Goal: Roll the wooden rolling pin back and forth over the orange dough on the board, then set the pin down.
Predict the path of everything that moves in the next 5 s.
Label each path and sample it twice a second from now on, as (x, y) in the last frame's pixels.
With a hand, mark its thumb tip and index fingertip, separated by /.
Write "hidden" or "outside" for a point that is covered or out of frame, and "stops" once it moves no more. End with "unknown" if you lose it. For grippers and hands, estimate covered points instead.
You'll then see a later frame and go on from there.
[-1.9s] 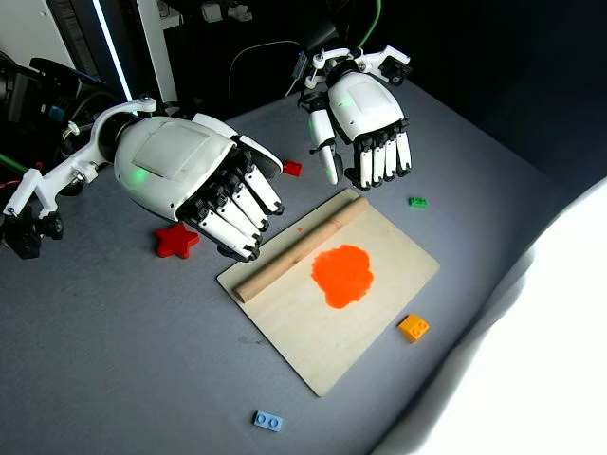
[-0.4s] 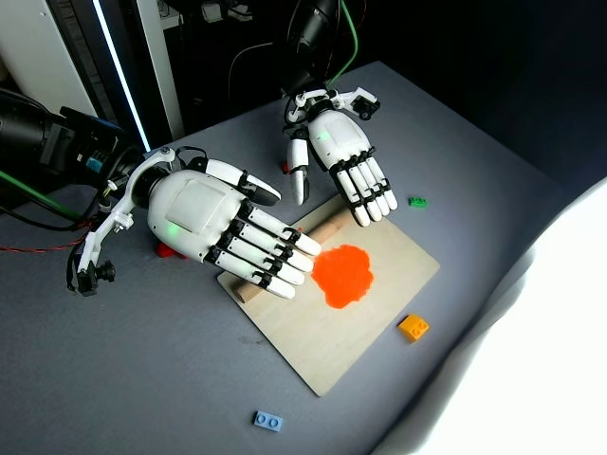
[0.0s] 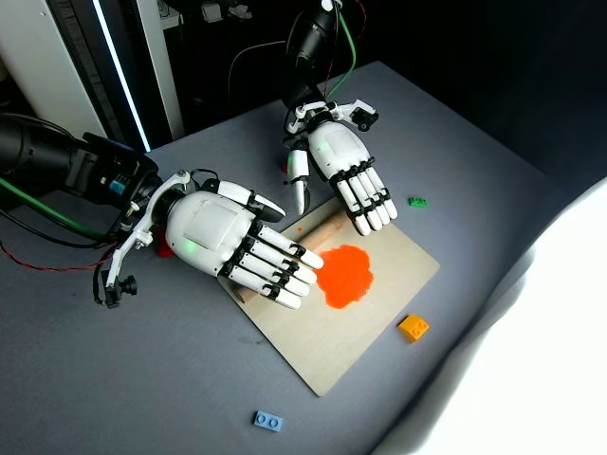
wooden rolling pin: (303, 249) (303, 249) (303, 249) (303, 249) (303, 250) (306, 253) (310, 257) (314, 262) (318, 266) (322, 271) (326, 277)
left robot hand: (284, 215)/(322, 264) (289, 218)/(327, 264) (294, 224)/(331, 269) (296, 230)/(334, 273) (299, 236)/(337, 277) (303, 240)/(340, 281) (308, 245)/(345, 285) (313, 249)/(350, 290) (317, 253)/(354, 296) (322, 258)/(358, 301) (325, 264)/(361, 309)
right robot hand: (302, 214)/(366, 234) (303, 220)/(367, 240) (304, 227)/(369, 246) (306, 230)/(370, 249) (307, 232)/(372, 252) (311, 235)/(376, 255) (315, 238)/(380, 257) (319, 242)/(385, 260) (324, 246)/(389, 264) (328, 251)/(394, 268) (332, 255)/(398, 273)

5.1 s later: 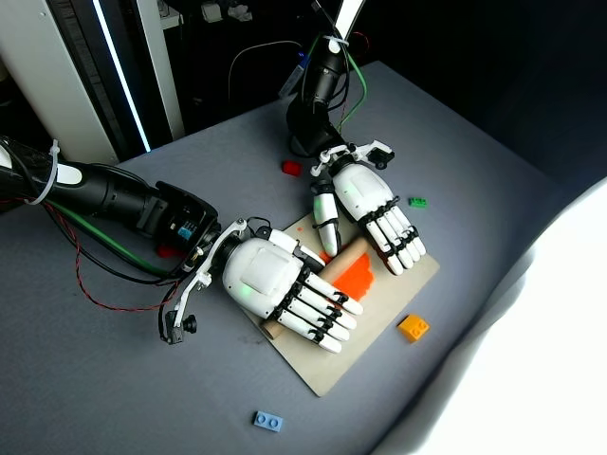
wooden rolling pin: (327, 278) (332, 282) (336, 286) (340, 292) (344, 297) (349, 302) (352, 304) stops
left robot hand: (325, 265)/(361, 311) (331, 269)/(368, 315) (335, 273)/(373, 321) (339, 279)/(376, 330) (342, 284)/(379, 336) (345, 288)/(382, 341) (348, 291)/(384, 344) stops
right robot hand: (333, 256)/(399, 274) (337, 260)/(402, 279) (339, 263)/(404, 283) (345, 266)/(411, 287) (350, 269)/(417, 290) (355, 273)/(421, 294) (360, 276)/(425, 298) (362, 278)/(427, 301) (365, 281)/(428, 304) stops

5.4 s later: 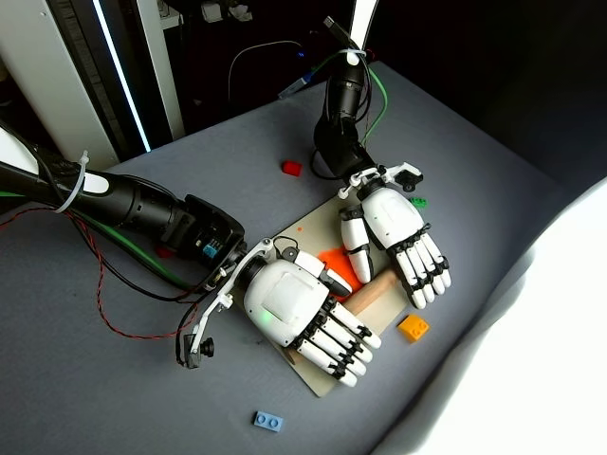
wooden rolling pin: (354, 307) (352, 304) (348, 302) (345, 300) (342, 296) (338, 292) (335, 288) (332, 283) (329, 280) (327, 279) (325, 276)
left robot hand: (351, 292)/(380, 345) (348, 287)/(377, 340) (343, 282)/(373, 335) (340, 281)/(371, 332) (334, 274)/(363, 324) (327, 267)/(355, 317) (322, 263)/(350, 313) (318, 261)/(345, 310) (314, 259)/(340, 307) stops
right robot hand: (366, 282)/(422, 308) (363, 279)/(419, 303) (358, 274)/(415, 300) (355, 268)/(411, 293) (349, 262)/(405, 286) (344, 256)/(399, 280) (340, 250)/(396, 274) (337, 244)/(392, 267) (333, 239)/(388, 262) (331, 236)/(386, 258) (329, 234)/(384, 256)

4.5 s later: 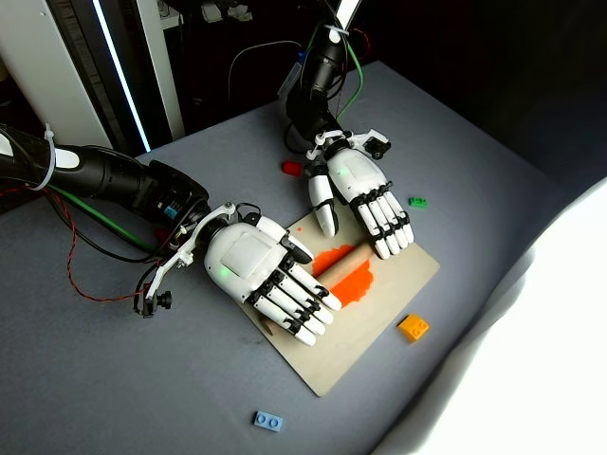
wooden rolling pin: (327, 279) (325, 276) (322, 273) (319, 270) (316, 267) (314, 265) (312, 263) (311, 261) (309, 259) (308, 256) (305, 253)
left robot hand: (313, 259)/(340, 307) (309, 258)/(336, 306) (306, 257)/(332, 305) (302, 257)/(329, 305) (300, 256)/(326, 305) (298, 254)/(323, 302) (296, 252)/(322, 299) (294, 250)/(320, 297) (291, 249)/(318, 295) (289, 247)/(315, 293) (288, 246)/(313, 291)
right robot hand: (331, 236)/(386, 258) (329, 234)/(384, 256) (328, 230)/(383, 252) (326, 225)/(379, 248) (323, 221)/(376, 245) (320, 217)/(371, 241) (316, 212)/(366, 238) (313, 209)/(363, 235) (310, 206)/(360, 232) (307, 203)/(357, 229) (304, 201)/(354, 225)

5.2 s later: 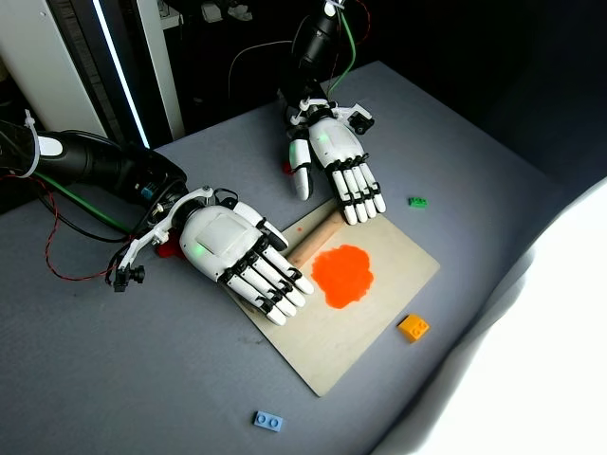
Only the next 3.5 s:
wooden rolling pin: (304, 252) (303, 251) (303, 251) (306, 254) (306, 249) (303, 243) (306, 239) (308, 238)
left robot hand: (287, 246)/(313, 291) (287, 246)/(312, 291) (290, 245)/(316, 291) (290, 244)/(316, 290) (297, 240)/(325, 285) (311, 234)/(342, 280) (319, 241)/(354, 291) (334, 242)/(364, 302)
right robot hand: (303, 199)/(353, 224) (302, 198)/(351, 223) (302, 198)/(351, 223) (312, 203)/(363, 229) (321, 204)/(374, 233) (319, 208)/(371, 241) (334, 204)/(387, 242) (334, 187)/(385, 231)

